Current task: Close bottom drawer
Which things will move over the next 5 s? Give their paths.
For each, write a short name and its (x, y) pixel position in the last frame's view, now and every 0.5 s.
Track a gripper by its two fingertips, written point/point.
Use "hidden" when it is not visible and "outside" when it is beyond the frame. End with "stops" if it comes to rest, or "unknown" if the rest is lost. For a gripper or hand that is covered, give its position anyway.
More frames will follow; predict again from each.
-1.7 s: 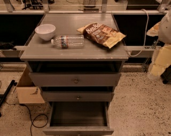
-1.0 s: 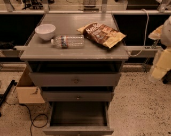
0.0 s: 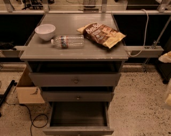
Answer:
robot gripper: (159, 59)/(166, 107) (157, 61)/(165, 109) (154, 63)/(164, 110) (138, 68)/(146, 112) (124, 76)/(131, 120) (115, 83)/(121, 126) (115, 88)/(119, 128) (116, 92)/(116, 130) (123, 97)/(115, 132) (122, 99)/(115, 132) (119, 107)/(110, 133)

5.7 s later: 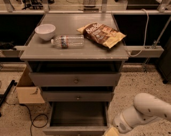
robot gripper: (112, 123)/(101, 135) (106, 125)/(96, 135) (100, 127)/(92, 135) (97, 128)/(88, 135) (100, 125)/(88, 135) (103, 125)/(89, 135) (102, 126)/(87, 135) (98, 126)/(82, 135) (96, 125)/(79, 135) stops

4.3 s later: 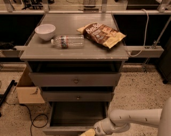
robot gripper: (95, 126)/(78, 135) (95, 126)/(78, 135) (95, 126)/(77, 135) (95, 127)/(78, 135) (95, 128)/(78, 135) (96, 126)/(78, 135) (95, 128)/(77, 135) (93, 131)/(76, 135) (92, 131)/(75, 135) (91, 132)/(73, 135) (88, 133)/(70, 135)

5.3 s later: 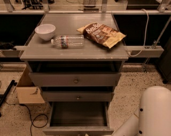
robot gripper: (86, 134)/(68, 135) (85, 133)/(67, 135) (85, 133)/(67, 135) (86, 131)/(68, 135) (88, 127)/(69, 135) (88, 127)/(70, 135) (89, 126)/(71, 135) (92, 127)/(75, 135) (94, 125)/(77, 135) (93, 124)/(77, 135) (92, 124)/(76, 135)

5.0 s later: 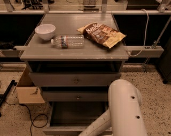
robot gripper: (92, 124)/(76, 135) (93, 124)/(76, 135) (93, 125)/(76, 135) (92, 125)/(76, 135) (92, 125)/(76, 135) (92, 125)/(76, 135) (92, 125)/(76, 135) (93, 126)/(75, 135) (93, 127)/(75, 135) stops

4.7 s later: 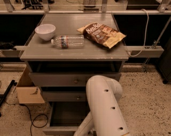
robot gripper: (93, 128)/(75, 135) (93, 129)/(76, 135) (94, 130)/(77, 135) (95, 133)/(78, 135) (96, 135)/(80, 135) (96, 135)/(80, 135) (95, 134)/(78, 135) (93, 133)/(77, 135) (91, 133)/(75, 135) (88, 131)/(72, 135) (85, 129)/(69, 135)

